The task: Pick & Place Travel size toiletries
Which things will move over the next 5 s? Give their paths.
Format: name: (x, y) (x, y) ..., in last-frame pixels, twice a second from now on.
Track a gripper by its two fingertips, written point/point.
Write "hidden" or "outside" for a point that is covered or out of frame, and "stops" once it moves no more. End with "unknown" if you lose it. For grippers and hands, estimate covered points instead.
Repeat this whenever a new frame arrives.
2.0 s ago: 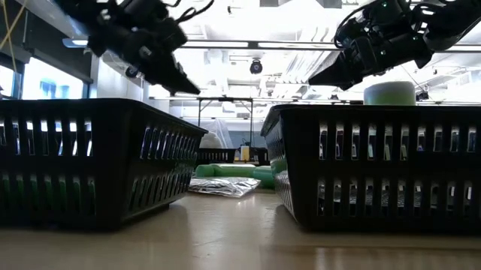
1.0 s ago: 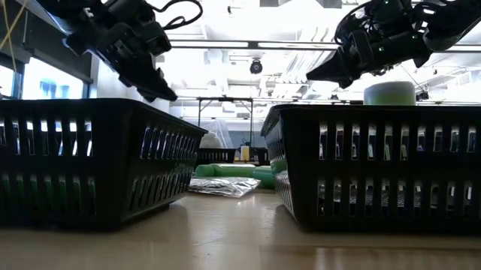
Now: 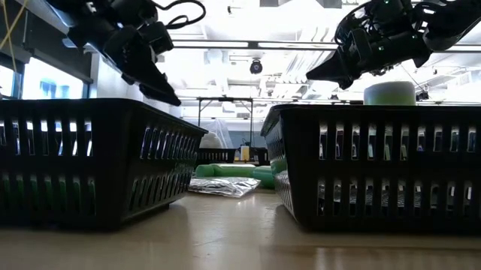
robot's left gripper: (179, 102)/(172, 91) (163, 113)/(148, 100) (135, 147)/(115, 140) (129, 164)/(104, 161) (131, 168)/(109, 166) (127, 168)/(113, 166) (126, 168)/(114, 166) (136, 165)/(124, 164) (138, 165)/(127, 164) (140, 164)/(130, 163) (141, 160)/(132, 156)

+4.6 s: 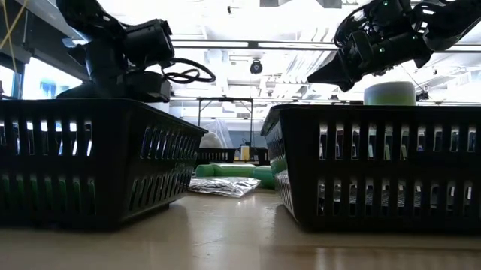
black toiletry bottle: hidden hidden (190, 113) (201, 98) (212, 84) (220, 74) (223, 71) (225, 70) (225, 70) (225, 72) (227, 74)
robot's left gripper: (141, 163)/(131, 162) (145, 155)/(135, 150) (180, 106)/(178, 99) (204, 69)/(204, 59) (202, 74)/(203, 63) (203, 81)/(204, 71) (204, 81)/(206, 70) (205, 79)/(206, 67) (204, 79)/(206, 68) (205, 80)/(205, 69) (205, 84)/(206, 74)
robot's right gripper: (307, 80)/(307, 80) (307, 80)/(307, 80) (302, 56)/(302, 56) (287, 52)/(287, 52) (262, 62)/(262, 58) (245, 79)/(245, 73) (245, 75)/(244, 70) stops

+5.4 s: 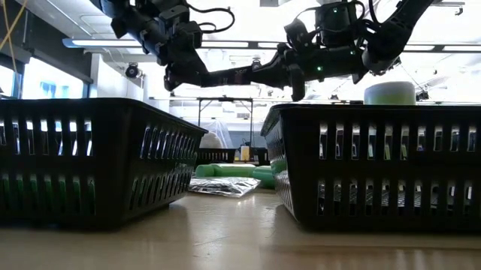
black toiletry bottle: (227, 77) (230, 82) (244, 99) hidden hidden hidden hidden hidden hidden hidden hidden
robot's left gripper: (205, 85)/(207, 75) (209, 83)/(212, 67) (206, 79)/(210, 66) (206, 81)/(210, 72) (206, 83)/(208, 79) (212, 76)/(212, 76) (197, 70)/(197, 70) (180, 62)/(180, 62) (180, 63)/(180, 63) (178, 66)/(178, 66) (177, 68)/(177, 68)
robot's right gripper: (245, 75)/(245, 75) (249, 83)/(249, 83) (273, 99)/(273, 99) (305, 110)/(305, 110) (311, 117)/(311, 117) (312, 117)/(312, 117) (306, 106)/(306, 106) (297, 122)/(297, 122) (296, 135)/(296, 135) (289, 132)/(299, 133) (275, 92)/(278, 93)

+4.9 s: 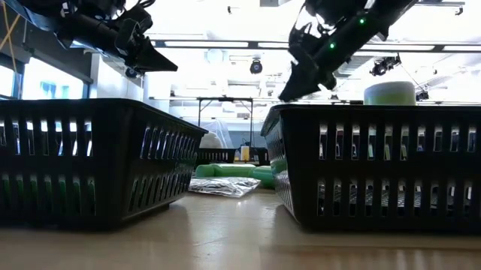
robot's left gripper: (177, 68)/(177, 68) (177, 68)/(177, 68) (177, 68)/(177, 68) (178, 67)/(178, 67) (177, 68)/(177, 68) (178, 67)/(178, 67) (178, 67)/(178, 67) (177, 68)/(177, 68) (177, 68)/(177, 68) (178, 66)/(178, 66) (174, 77)/(174, 77)
robot's right gripper: (280, 99)/(284, 101) (274, 92)/(274, 92) (278, 86)/(278, 87) (278, 88)/(278, 88) (278, 88)/(278, 88) (276, 84)/(276, 84) (269, 74)/(269, 74) (265, 68)/(265, 68) (270, 76)/(270, 76) (271, 83)/(271, 83) (262, 65)/(263, 65)

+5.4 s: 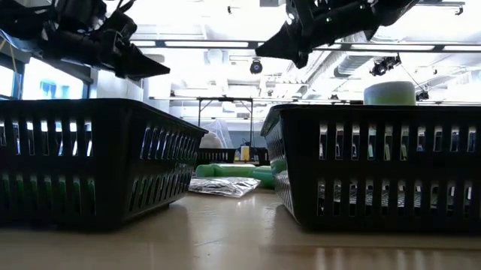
robot's left gripper: (170, 70)/(170, 70) (167, 79)/(167, 79) (167, 80)/(167, 80) (167, 80)/(167, 80) (165, 83)/(165, 83) (163, 87)/(163, 87) stops
robot's right gripper: (256, 52)/(256, 52) (254, 38)/(254, 38) (275, 63)/(275, 63) (264, 97)/(264, 97) (257, 131)/(257, 131) (253, 145)/(261, 147) (249, 166)/(265, 168) (249, 180)/(265, 180) (254, 181)/(262, 181) (253, 169)/(260, 170) (259, 116)/(259, 116)

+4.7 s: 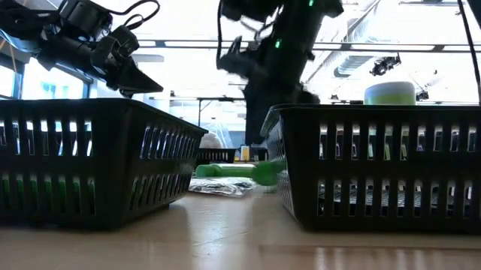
robot's right gripper: (252, 142)/(258, 143) (263, 120)/(263, 120) (268, 123)/(268, 123) (270, 123)/(270, 123) (292, 133)/(292, 133) (308, 144)/(308, 144) (312, 125)/(312, 125) (296, 119)/(293, 119) (308, 115)/(279, 116) (306, 140)/(274, 140) (302, 169)/(270, 165)

